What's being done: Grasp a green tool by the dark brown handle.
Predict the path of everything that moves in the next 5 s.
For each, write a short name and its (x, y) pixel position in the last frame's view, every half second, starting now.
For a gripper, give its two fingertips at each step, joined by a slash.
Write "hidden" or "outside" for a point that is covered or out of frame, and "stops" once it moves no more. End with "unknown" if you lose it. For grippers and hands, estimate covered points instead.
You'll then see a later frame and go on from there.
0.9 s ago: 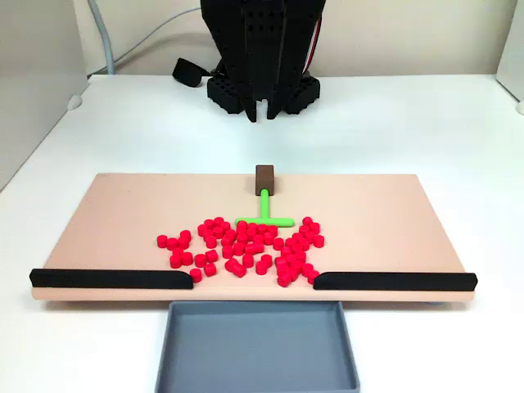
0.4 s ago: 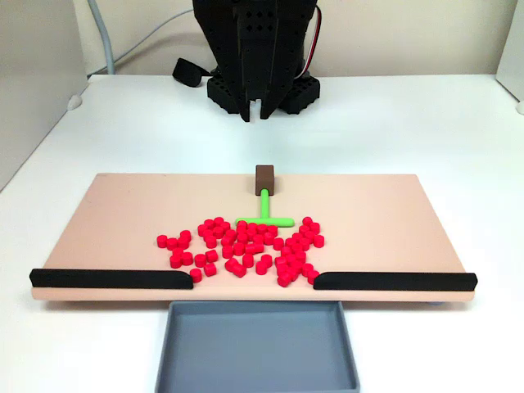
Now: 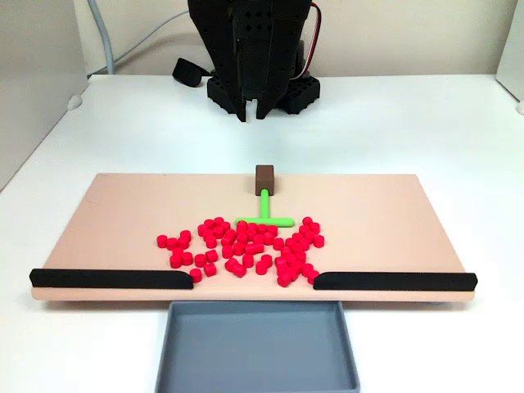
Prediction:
green tool with brown handle: (264, 196) (264, 196) (264, 196) (264, 196) (264, 196) (264, 196) (264, 196) (264, 196) (264, 192) (263, 184) (262, 177)
black robot gripper: (244, 121)/(260, 119) (244, 117)/(260, 115) (245, 131)/(261, 129) (247, 151)/(297, 154) (242, 164)/(294, 165) (242, 180)/(287, 182) (245, 178)/(287, 180) (247, 177)/(287, 178) (248, 172)/(285, 173) (248, 164)/(282, 166) (248, 157)/(279, 158)

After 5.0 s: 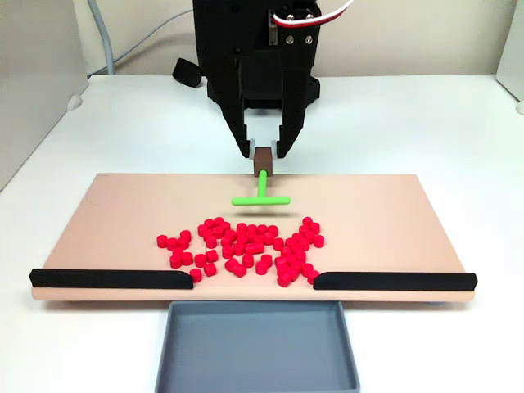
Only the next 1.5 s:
green tool with brown handle: (262, 177) (248, 133) (240, 144) (237, 147)
black robot gripper: (248, 157)/(279, 158) (232, 115)/(268, 115) (225, 124)/(260, 124) (222, 126)/(258, 126)

